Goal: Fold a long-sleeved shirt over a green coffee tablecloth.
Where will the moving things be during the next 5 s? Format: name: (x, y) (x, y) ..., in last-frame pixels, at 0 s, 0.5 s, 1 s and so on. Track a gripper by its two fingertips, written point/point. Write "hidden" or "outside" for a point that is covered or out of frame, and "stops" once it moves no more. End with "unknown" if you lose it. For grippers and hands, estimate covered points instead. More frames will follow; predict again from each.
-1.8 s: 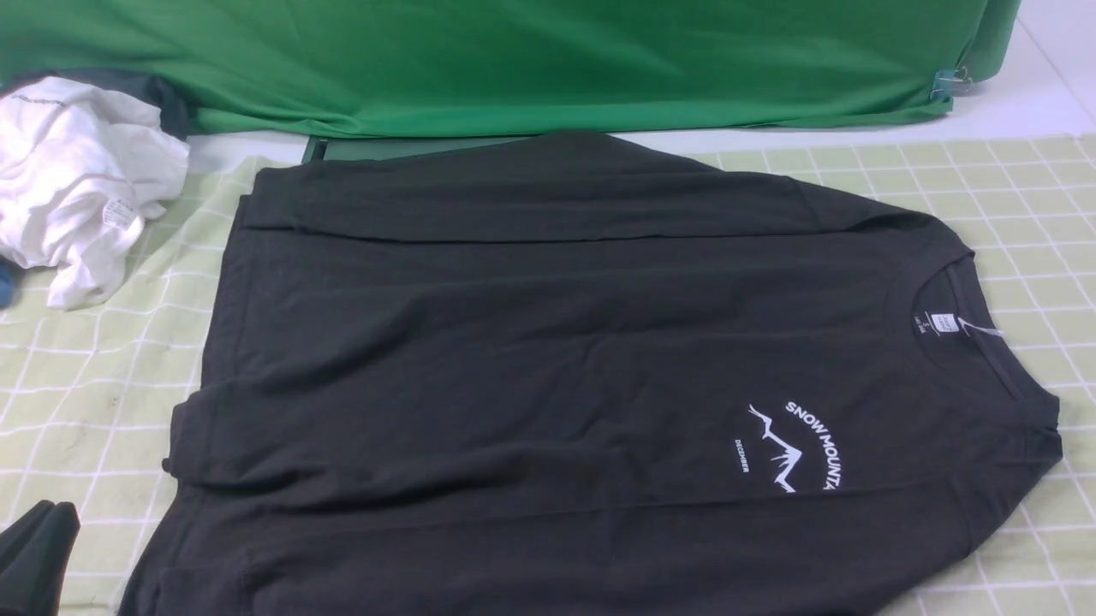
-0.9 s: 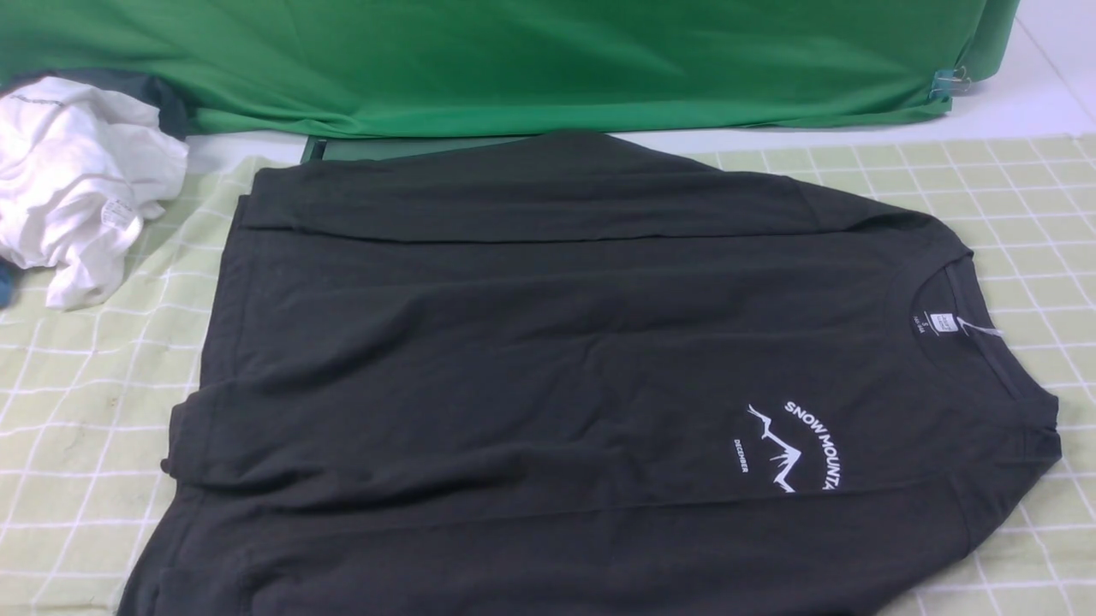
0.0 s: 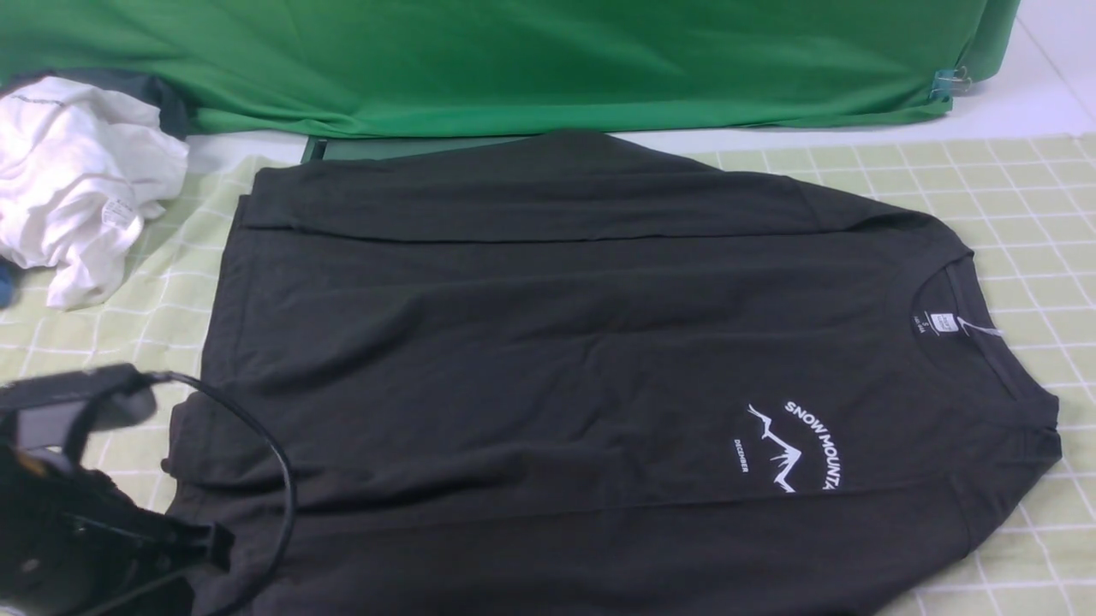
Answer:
robot's left gripper: (173, 608)/(176, 607) (163, 542)/(173, 542) (153, 571)/(218, 572) (185, 583)/(195, 583) (231, 466)/(234, 467) (213, 208)/(216, 209) (244, 261)/(247, 262) (212, 246)/(258, 264) (243, 398)/(244, 398) (225, 505)/(225, 505) (209, 523)/(210, 523)
robot's right gripper: outside outside (1029, 359)/(1031, 358) (1029, 351)/(1031, 350) (1031, 333)/(1034, 332) (1031, 328)/(1036, 326) (1029, 329)/(1037, 327) (966, 353)/(1001, 338) (792, 520)/(819, 485) (763, 590)/(793, 527) (793, 587)/(795, 582)

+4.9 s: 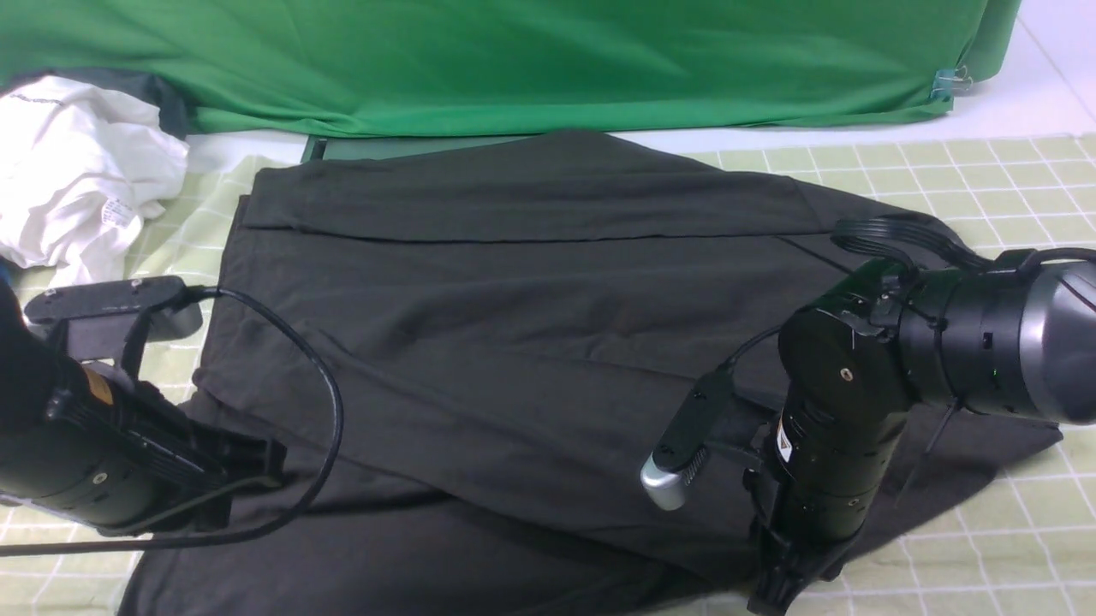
black long-sleeved shirt: (570, 385) (603, 421) (644, 455) stops
robot's left gripper: (216, 510)/(216, 510) (172, 595)/(175, 595) outside outside outside outside (105, 466)/(183, 450) (193, 238)/(241, 229) (273, 262)/(321, 260) (266, 254)/(313, 257) (291, 265)/(338, 270)
robot's right gripper: (785, 582)/(789, 573) outside outside outside/(860, 570) (809, 576)/(862, 502) (787, 538)/(843, 467) (786, 536)/(843, 465) (780, 526)/(839, 458) (777, 520)/(838, 456) (774, 515)/(835, 451) (762, 507)/(826, 447)

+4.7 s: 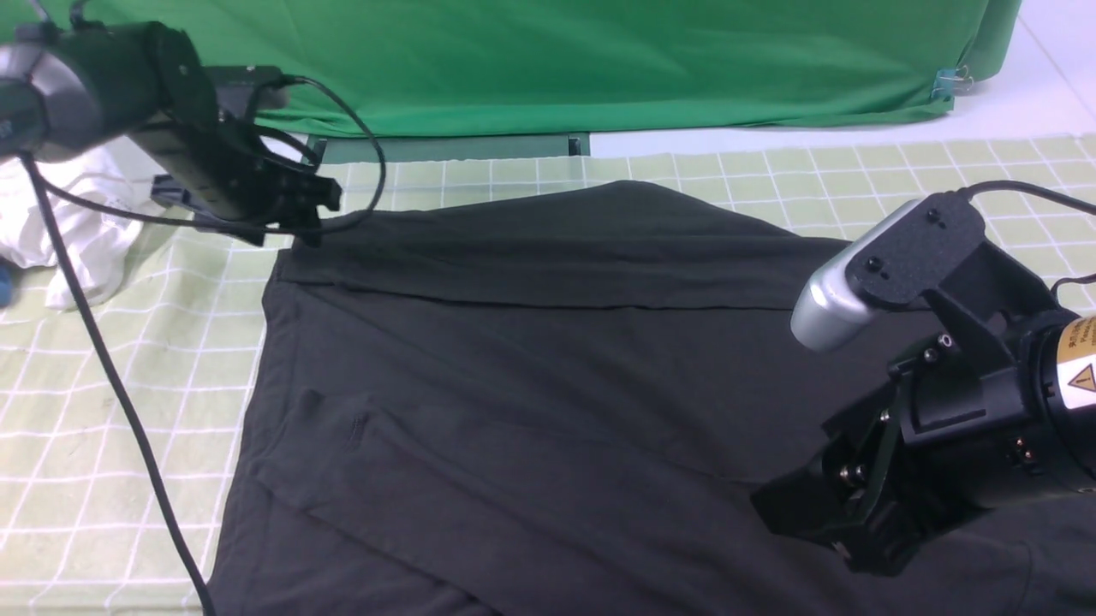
robot's left gripper: (274, 240)/(322, 242) (278, 261)/(325, 267) (291, 266)/(323, 269) (293, 241)/(296, 241) (286, 216)/(294, 218) (274, 212)/(317, 218) (294, 259)/(327, 262) (302, 236)/(305, 236) (289, 210)/(293, 209) (288, 406)/(293, 407) (258, 527)/(269, 527)
robot's right gripper: (768, 505)/(830, 443) (761, 507)/(825, 448) (761, 507)/(825, 447) (761, 507)/(825, 447) (764, 512)/(827, 452) (768, 521)/(831, 460) (772, 527)/(834, 466) (772, 527)/(834, 466) (826, 442)/(890, 380) (894, 368)/(896, 366) (892, 368)/(896, 365)

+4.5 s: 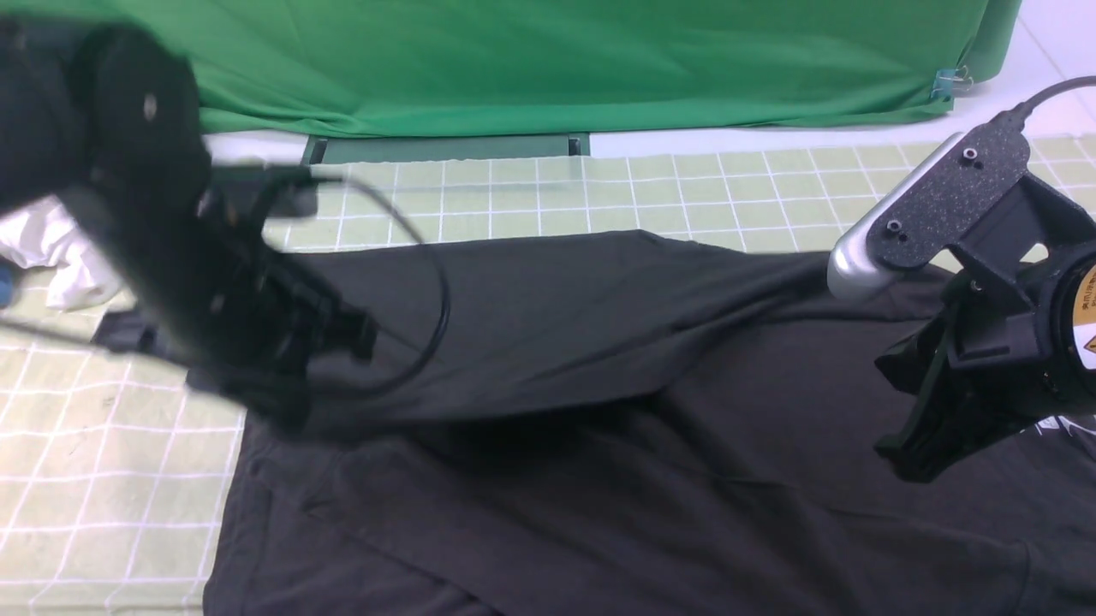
black long-sleeved shirt: (644, 471) (643, 473) (641, 476) (640, 478) (638, 479) (637, 479) (637, 479) (635, 447) (630, 366) (634, 336) (634, 337)
robot's left gripper: (288, 406)/(293, 407) (258, 527)/(269, 527) outside outside outside outside outside (188, 549)/(190, 549) (196, 291)/(197, 291) (261, 246)/(262, 245) (227, 203)/(261, 193)
robot's right gripper: (894, 368)/(896, 366) (892, 368)/(896, 365) (886, 368)/(894, 360) (872, 354)/(881, 345) (910, 500)/(917, 488) outside outside (827, 590)/(829, 585) (769, 290)/(771, 286) (722, 223)/(724, 220) (698, 223)/(728, 187)

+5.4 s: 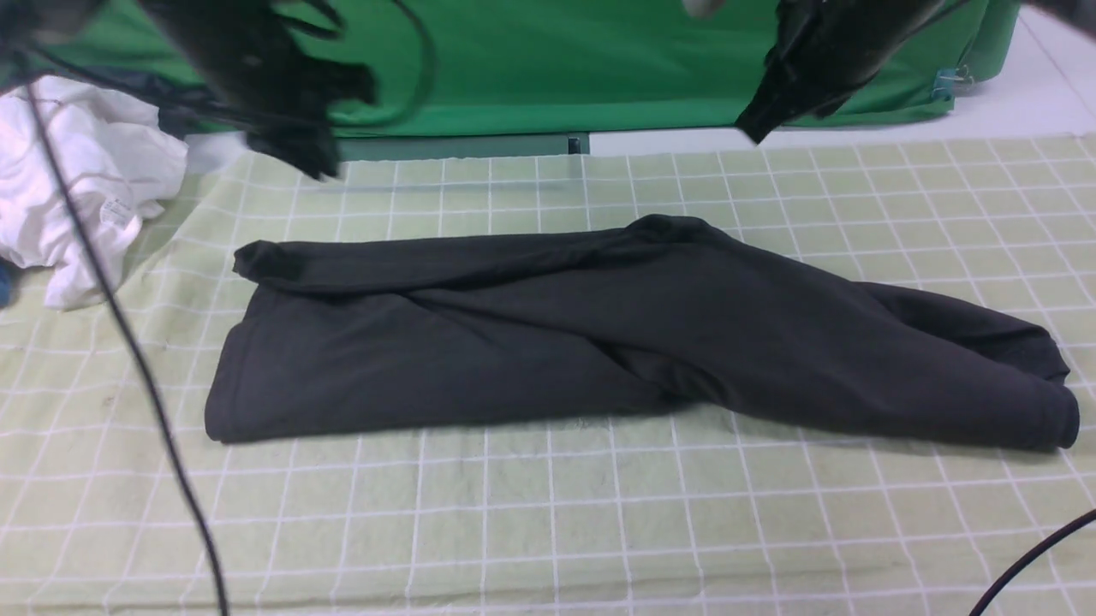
robot's left gripper: (335, 172)/(343, 172) (488, 289)/(488, 289) (451, 207)/(452, 207) (467, 186)/(469, 186) (452, 372)/(453, 372) stops
robot's right gripper: (785, 107)/(787, 105) (814, 104)/(814, 104) (845, 107)/(845, 107) (980, 248)/(983, 247) (928, 331)/(957, 321) (918, 375)/(939, 368) (954, 308)/(957, 307) (980, 295)/(982, 294) (982, 277)/(1037, 260) (1084, 358)/outside (1046, 389)/(1061, 389)

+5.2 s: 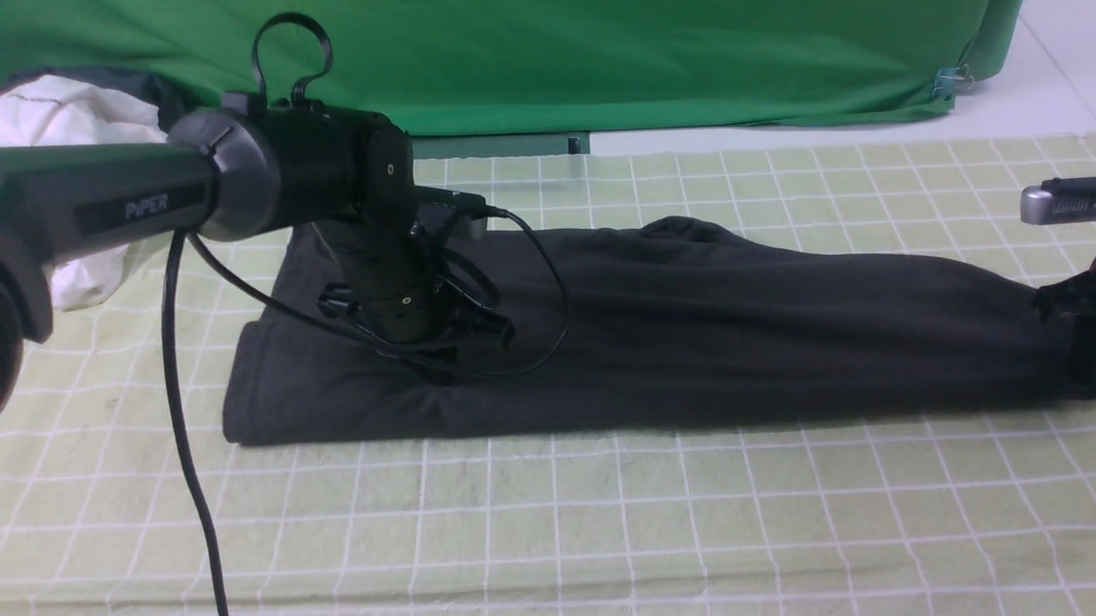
black long-sleeved shirt: (647, 330) (659, 334) (659, 334) (659, 334) (659, 334) (659, 326) (659, 330) (659, 330) (659, 330) (659, 330) (694, 321)
robot's left gripper: (446, 378)/(447, 378) (447, 359)/(448, 359) (428, 293)/(429, 293) (405, 258)/(407, 258) (406, 253)/(408, 253) (404, 254)/(406, 255) (403, 258)/(405, 258) (325, 368)/(326, 368) (291, 363)/(293, 363) (301, 376)/(303, 376) (286, 344)/(287, 344)
robot's right gripper: (1083, 378)/(1089, 378) (1088, 328)/outside (781, 200)/(813, 185) (694, 251)/(721, 234) (702, 249)/(706, 247) (700, 203)/(714, 194) (851, 113)/(854, 111) outside (1050, 321)/outside (1032, 359)/(1075, 362) outside

